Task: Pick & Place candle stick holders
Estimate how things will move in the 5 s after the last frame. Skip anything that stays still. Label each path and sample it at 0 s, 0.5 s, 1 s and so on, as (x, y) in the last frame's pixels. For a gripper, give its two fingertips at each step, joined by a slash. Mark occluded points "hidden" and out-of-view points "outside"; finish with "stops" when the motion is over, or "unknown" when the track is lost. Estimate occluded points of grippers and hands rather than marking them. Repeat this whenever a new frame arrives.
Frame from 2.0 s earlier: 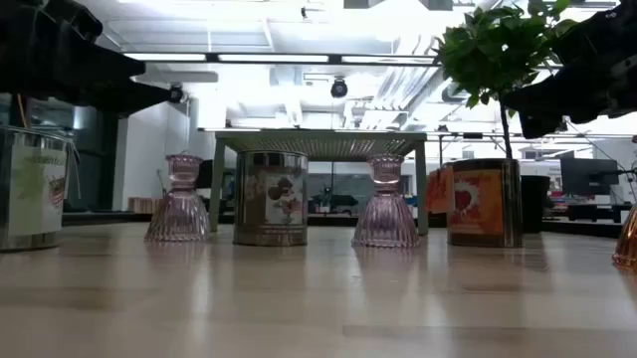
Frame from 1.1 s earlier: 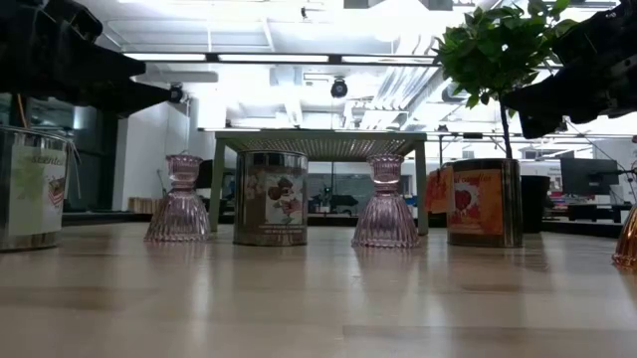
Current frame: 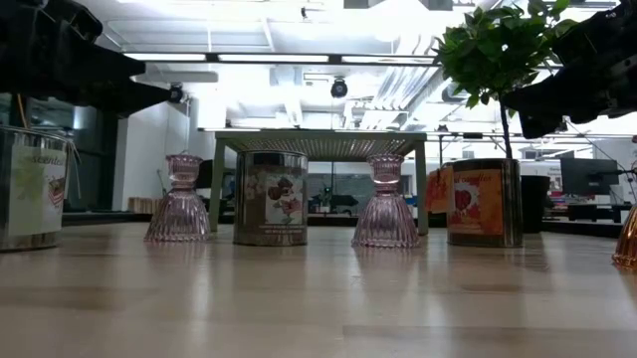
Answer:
robot's right gripper: (502, 101)/(502, 101) (502, 101)/(502, 101) (502, 101)/(502, 101) (496, 123)/(495, 124) (495, 154)/(483, 157) (496, 152)/(484, 163) (488, 147)/(486, 159) (506, 126)/(499, 142) (577, 131)/(526, 134) (542, 167)/(493, 162) (547, 178)/(496, 172)

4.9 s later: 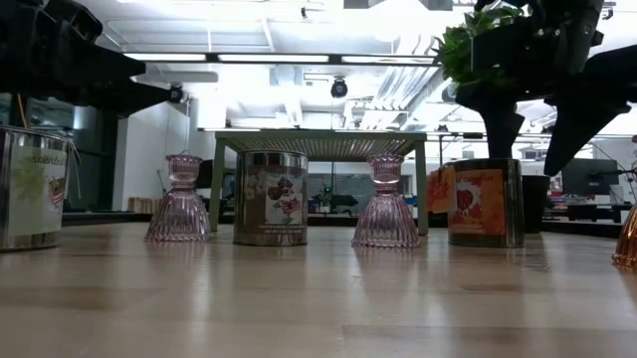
orange-labelled tin candle: (486, 203) (488, 203) (489, 203) (488, 203) (488, 203) (491, 202) (496, 200) (489, 181) (459, 142) (429, 103) (401, 90)
robot's right gripper: (546, 178)/(496, 172) (540, 178)/(498, 172) (530, 187)/(503, 182) (528, 188)/(508, 184) (525, 188)/(509, 185) (526, 186)/(525, 186) (530, 170)/(530, 170) (521, 160)/(521, 160) (499, 112)/(499, 112) (458, 53)/(458, 53) (402, 64)/(402, 64)

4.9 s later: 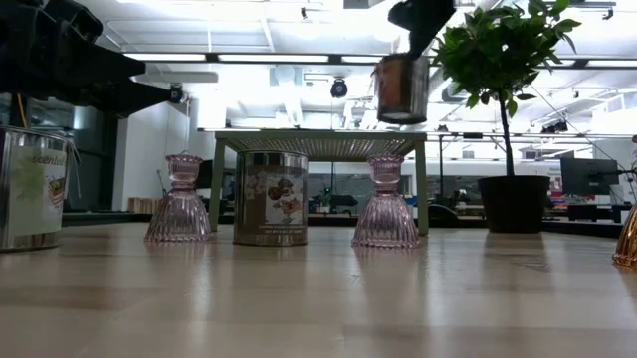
orange-labelled tin candle: (403, 88) (395, 95) (374, 102) (376, 113) (377, 120) stops
robot's right gripper: (413, 61)/(413, 61) (400, 69)/(400, 69) (377, 79)/(377, 79) (376, 93)/(376, 93) (377, 99)/(377, 99) (376, 109)/(376, 109) stops

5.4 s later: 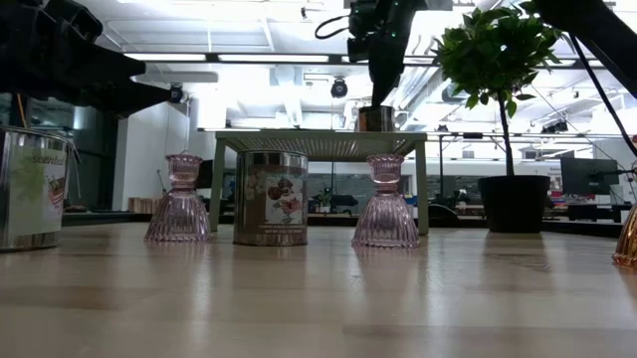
robot's right gripper: (374, 110)/(374, 110) (371, 109)/(371, 110) (372, 104)/(374, 105) (380, 66)/(383, 70) (393, 8)/(394, 16) outside/(394, 3) (401, 45)/(396, 56) (373, 87)/(365, 93) (394, 114)/(386, 117) (441, 149)/(431, 151) (445, 182)/(439, 183)

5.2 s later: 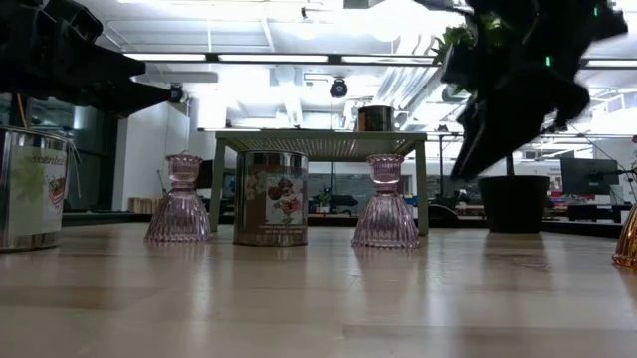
amber glass candlestick holder: (631, 231) (631, 231) (631, 231) (631, 231) (631, 231) (631, 231) (632, 229) (629, 220) (607, 184) (555, 127) (480, 78)
robot's right gripper: (460, 177)/(452, 177) (607, 105)/(587, 122) outside outside outside outside outside/(632, 178) outside/(634, 174) (624, 141)/(601, 148) (528, 96)/(514, 107) (468, 43)/(455, 57)

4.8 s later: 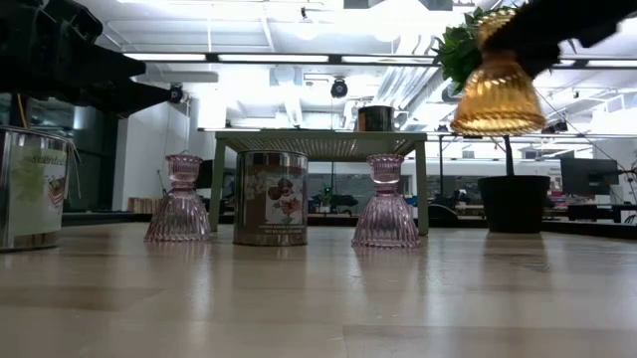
amber glass candlestick holder: (499, 76) (453, 82) (425, 82) (402, 79) (389, 71) (368, 64) (338, 59) (310, 55) (303, 44) stops
robot's left gripper: (170, 95)/(144, 71) (170, 93)/(143, 69) (170, 95)/(144, 64) (170, 94)/(147, 57) (173, 99)/(164, 65) (228, 75)/(229, 49) (285, 42)/(301, 28) (304, 56)/(317, 38) (308, 63)/(322, 45) (311, 66)/(324, 51) (313, 63)/(323, 50)
robot's right gripper: (485, 47)/(472, 61) (440, 59)/(432, 70) (408, 58)/(402, 68) (398, 60)/(393, 69) (392, 50)/(387, 60) (363, 41)/(360, 51) (333, 27)/(331, 36) (304, 30)/(303, 37) (301, 13)/(299, 22) stops

